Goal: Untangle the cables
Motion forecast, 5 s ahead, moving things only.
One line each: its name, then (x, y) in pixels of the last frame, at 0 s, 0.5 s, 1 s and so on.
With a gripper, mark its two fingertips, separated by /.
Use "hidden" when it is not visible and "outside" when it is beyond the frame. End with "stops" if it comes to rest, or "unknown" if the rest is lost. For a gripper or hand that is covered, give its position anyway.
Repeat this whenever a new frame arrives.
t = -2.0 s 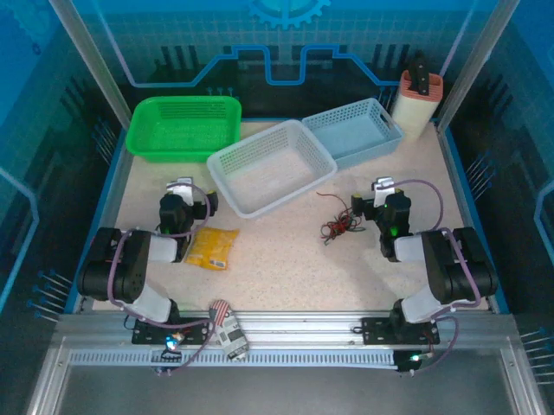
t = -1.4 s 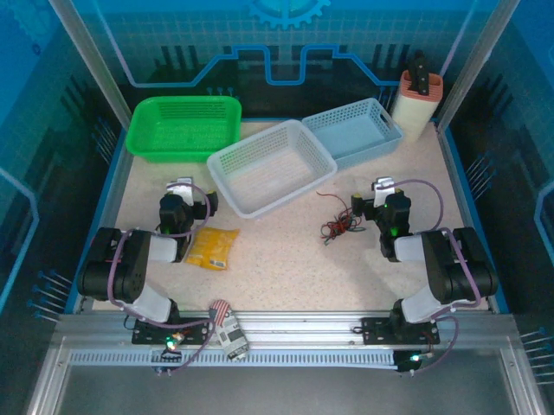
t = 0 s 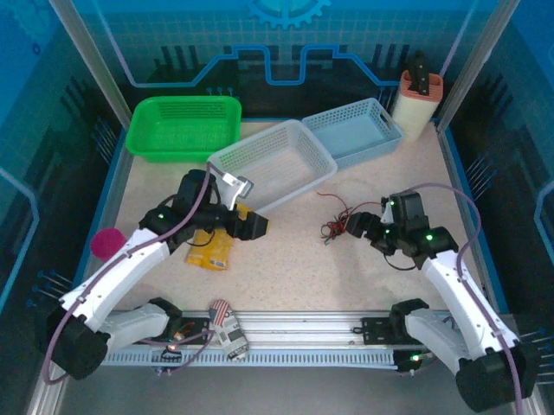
tangled red and black cable bundle: (341, 223) (341, 223) (341, 223) (338, 223) (340, 214) (325, 204) (312, 235) (308, 246) (307, 248) (307, 248) (299, 238)
thin green cable: (345, 227) (345, 227) (345, 227) (342, 227) (342, 220) (328, 215) (318, 244) (313, 253) (312, 254) (312, 254) (303, 243)
robot's left gripper: (252, 213)/(270, 224) (266, 227)/(280, 236) (271, 229)/(285, 237) (272, 227)/(286, 236) (270, 219)/(283, 229) (278, 207)/(288, 215) (276, 230)/(287, 235) (266, 249)/(279, 252) (270, 252)/(283, 256) (261, 254)/(274, 258) (259, 251)/(272, 256)
robot's right gripper: (349, 226)/(368, 238) (345, 231)/(356, 246) (341, 223)/(351, 239) (340, 218)/(346, 228) (344, 211)/(347, 214) (329, 201)/(332, 202) (311, 230)/(315, 231) (310, 243)/(319, 246) (309, 240)/(320, 234) (294, 241)/(304, 239) (302, 220)/(302, 220)

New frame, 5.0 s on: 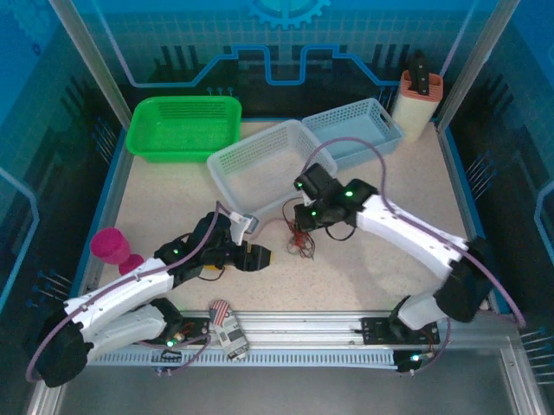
tangled red and black cable bundle: (299, 238) (317, 228) (303, 231) (306, 225) (299, 238) (291, 240) (294, 241) (295, 239) (297, 239) (301, 239) (304, 240)
thin green cable: (303, 243) (320, 231) (314, 231) (313, 222) (303, 231) (288, 237) (289, 240) (290, 241) (296, 237) (310, 234) (323, 231)
robot's left gripper: (259, 252)/(272, 256) (266, 232)/(283, 241) (292, 231)/(300, 232) (295, 233)/(303, 231) (278, 202)/(289, 211) (287, 199)/(292, 214) (297, 212)/(297, 213) (299, 203)/(299, 204) (301, 203)/(301, 204) (301, 202)/(301, 203) (283, 215)/(283, 216)
robot's right gripper: (302, 221)/(302, 221) (314, 202)/(314, 201) (310, 206)/(310, 205) (312, 204)/(312, 204) (307, 211)/(308, 211) (301, 218)/(301, 218) (300, 215)/(301, 214) (321, 220)/(333, 222) (306, 216)/(314, 218) (303, 221)/(304, 221) (333, 215)/(333, 215)

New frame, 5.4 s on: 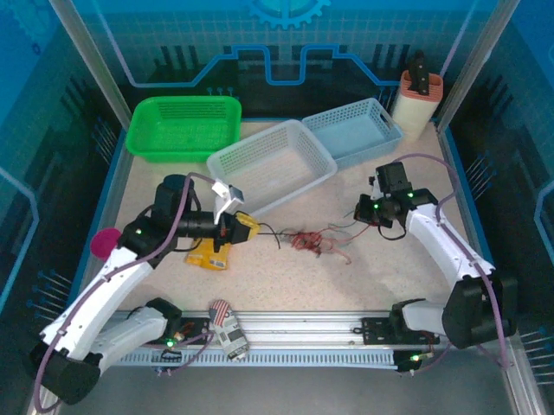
tangled red and black cable bundle: (307, 240) (255, 274) (264, 265) (290, 233) stops
thin green cable: (334, 228) (345, 230) (347, 213) (350, 178) (350, 141) (350, 129) (346, 137) (341, 149) stops
robot's left gripper: (259, 228)/(259, 228) (254, 230)/(254, 231) (267, 209)/(267, 210) (279, 183)/(279, 183) (277, 192)/(277, 192) (278, 194)/(278, 194) stops
robot's right gripper: (357, 215)/(358, 215) (362, 214)/(362, 214) (366, 198)/(367, 199) (373, 167)/(373, 167) (372, 133)/(372, 133) (368, 123)/(368, 123) (360, 127)/(373, 138) (355, 149)/(374, 155) (322, 216)/(336, 213) (315, 232)/(323, 233) (310, 229)/(312, 229)

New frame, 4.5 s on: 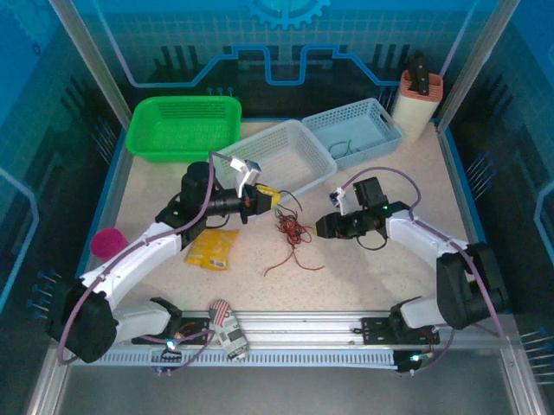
tangled red and black cable bundle: (293, 232) (293, 232) (297, 236) (301, 239) (301, 239) (301, 239) (304, 240) (274, 243) (286, 235) (292, 232) (293, 232)
robot's left gripper: (279, 196)/(280, 197) (280, 197)/(280, 197) (299, 186)/(299, 186) (320, 160)/(320, 160) (332, 152)/(333, 152) (346, 146)/(346, 146) (323, 171)/(339, 178) (268, 174)/(291, 179) (244, 194)/(269, 198) (261, 225)/(278, 222) (276, 228)/(285, 226)
robot's right gripper: (315, 232)/(324, 233) (310, 229)/(313, 229) (308, 231)/(308, 231) (312, 236)/(312, 236) (303, 246)/(303, 246) (295, 258)/(295, 257) (308, 230)/(308, 230) (295, 221)/(295, 221) (301, 218)/(302, 218) stops

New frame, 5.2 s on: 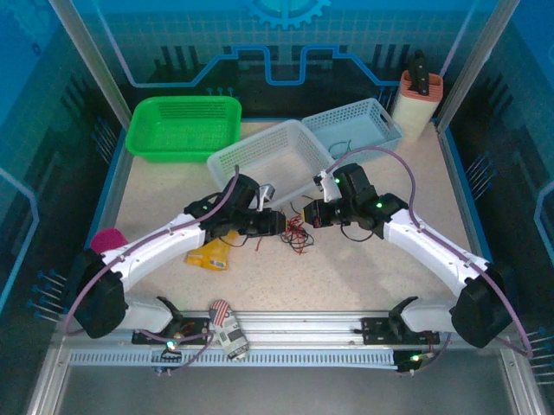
tangled red and black cable bundle: (293, 232) (296, 232) (298, 232) (299, 232) (299, 236) (299, 240) (298, 242) (297, 243) (297, 243) (304, 237) (313, 237)
robot's left gripper: (278, 228)/(286, 228) (283, 232)/(290, 232) (284, 231)/(292, 232) (291, 225)/(293, 225) (294, 234)/(294, 234) (295, 236)/(295, 236) (295, 230)/(296, 231) (296, 230)/(296, 230) (296, 230)/(296, 230) (293, 230)/(293, 230) (270, 250)/(271, 250)
robot's right gripper: (303, 215)/(304, 215) (302, 216)/(302, 216) (301, 216)/(301, 216) (300, 215)/(300, 215) (317, 202)/(317, 202) (328, 213)/(328, 213) (323, 200)/(339, 202) (309, 237)/(323, 234) (308, 250)/(317, 248) (314, 243)/(314, 243) (347, 227)/(348, 227)

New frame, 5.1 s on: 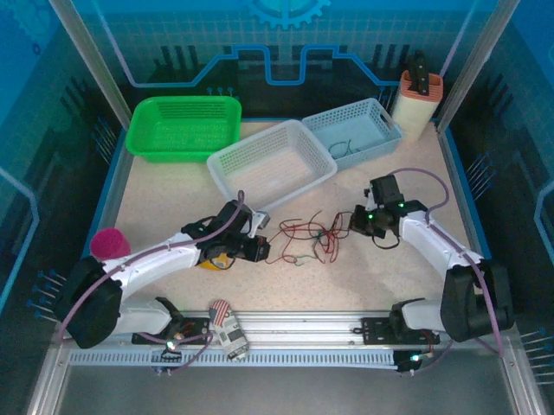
robot's left gripper: (268, 252)/(269, 252) (261, 251)/(261, 251) stops
robot's right gripper: (352, 226)/(352, 226) (377, 218)/(377, 218) (368, 208)/(385, 218) (333, 217)/(351, 218) (293, 252)/(306, 252) (292, 243)/(302, 236) (303, 263)/(301, 246) (294, 261)/(290, 250) (294, 264)/(290, 255) (292, 261)/(292, 260) (290, 258)/(290, 257)

